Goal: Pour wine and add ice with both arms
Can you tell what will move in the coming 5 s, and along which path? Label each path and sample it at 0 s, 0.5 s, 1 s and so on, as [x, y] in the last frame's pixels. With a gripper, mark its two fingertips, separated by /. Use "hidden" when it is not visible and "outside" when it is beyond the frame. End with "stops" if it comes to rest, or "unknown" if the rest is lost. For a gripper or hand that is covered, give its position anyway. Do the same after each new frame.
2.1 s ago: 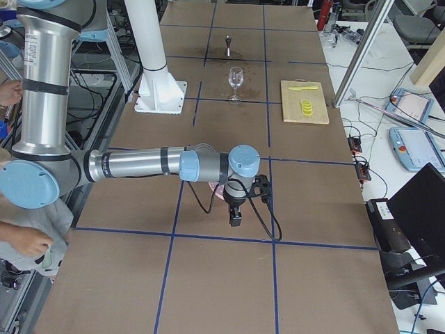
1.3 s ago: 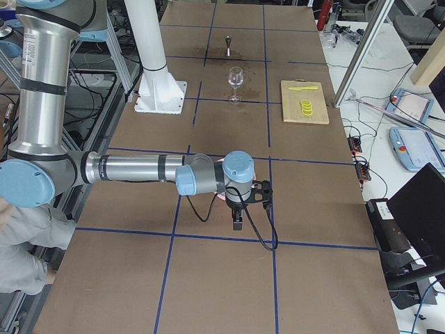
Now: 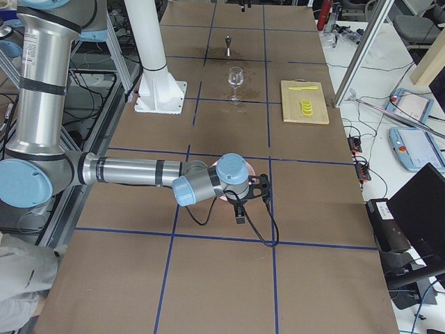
robot's left gripper: [247, 12]/[241, 16] [238, 21]/[230, 25] [230, 29]/[223, 32] [227, 36]/[221, 39] [226, 36]/[222, 41] [225, 41]/[221, 48] [226, 45]/[222, 52] [227, 45]/[224, 52] [230, 43]/[228, 50] stops

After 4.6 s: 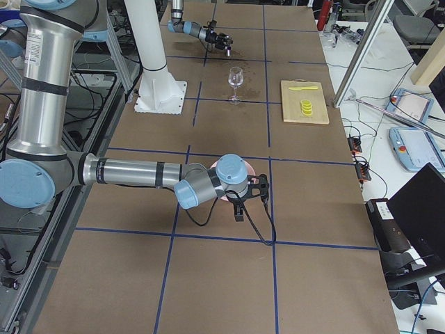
steel jigger: [228, 46] [228, 45] [229, 44] [228, 46] [228, 51] [227, 56] [230, 56] [233, 56] [236, 56] stops
robot's left gripper: [232, 43]/[229, 50] [232, 46]/[231, 49] [232, 46]/[231, 48] [232, 47]/[231, 48] [231, 53]/[230, 55] [230, 59]/[229, 62] [235, 59]/[234, 62] [241, 58]/[240, 61] [243, 60]/[242, 64] stops

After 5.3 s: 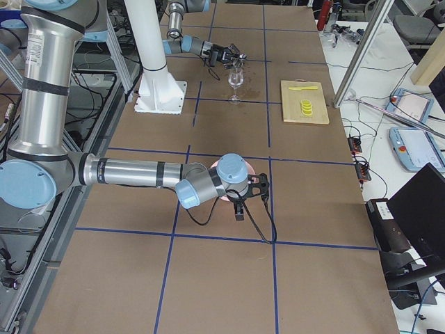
steel jigger: [238, 58] [240, 57] [240, 56] [239, 51] [239, 41] [238, 30] [236, 22] [235, 21] [232, 20] [225, 22] [223, 26]
robot's left gripper: [245, 61]/[244, 64] [246, 57]/[245, 60] [246, 57]/[245, 60] [245, 52]/[244, 55] [244, 43]/[243, 46] [242, 29]/[241, 32] [241, 20]/[240, 24] [239, 19]/[238, 22] [235, 21]/[233, 24] [228, 25]/[227, 26] [224, 28]/[223, 30]

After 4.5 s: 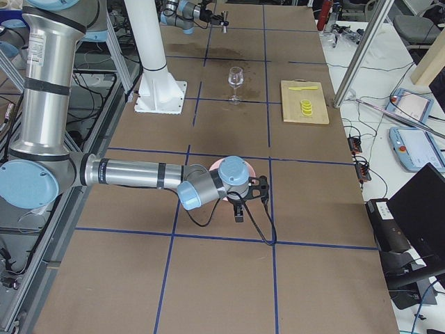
steel jigger: [225, 22] [223, 25] [221, 29] [220, 30] [221, 26] [222, 23] [222, 21] [221, 21] [221, 22] stops
robot's left gripper: [228, 25]/[227, 26] [224, 28]/[223, 30] [224, 31]/[222, 33] [222, 35]/[221, 37] [223, 32]/[222, 34] [225, 27]/[225, 27] [225, 23]/[225, 23] [224, 24]/[224, 25] [222, 27]/[221, 28] stops

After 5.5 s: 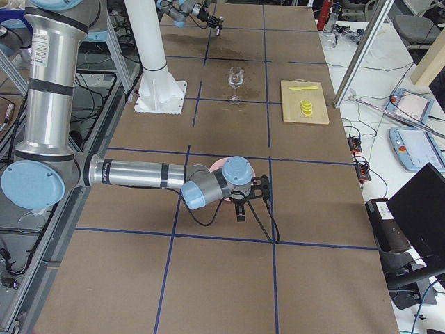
robot's left gripper: [221, 28]/[220, 30] [220, 29]/[219, 32] [220, 28]/[218, 32] [219, 26]/[216, 33] [219, 25]/[216, 32] [221, 22]/[219, 29] [221, 21]/[219, 28] [223, 17]/[222, 24] [224, 15]/[223, 21] [222, 17]/[221, 24] [217, 27]/[216, 34]

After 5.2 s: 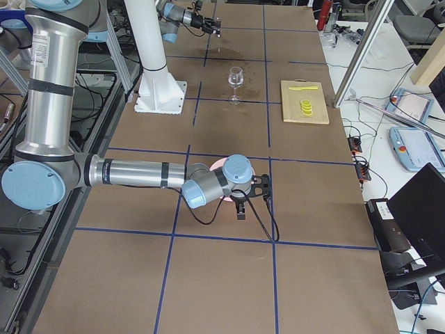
robot's left gripper: [219, 28]/[218, 34] [231, 18]/[232, 24] outside/[246, 4] outside outside outside outside outside outside outside outside
robot's right gripper: [240, 192]/[241, 214] [240, 192]/[241, 214] [241, 193]/[243, 215] [242, 193]/[243, 215] [242, 193]/[243, 214] [243, 192]/[244, 214] [243, 192]/[244, 214] [243, 191]/[245, 213] [247, 189]/[248, 211] [252, 182]/[254, 204] [248, 165]/[248, 185]

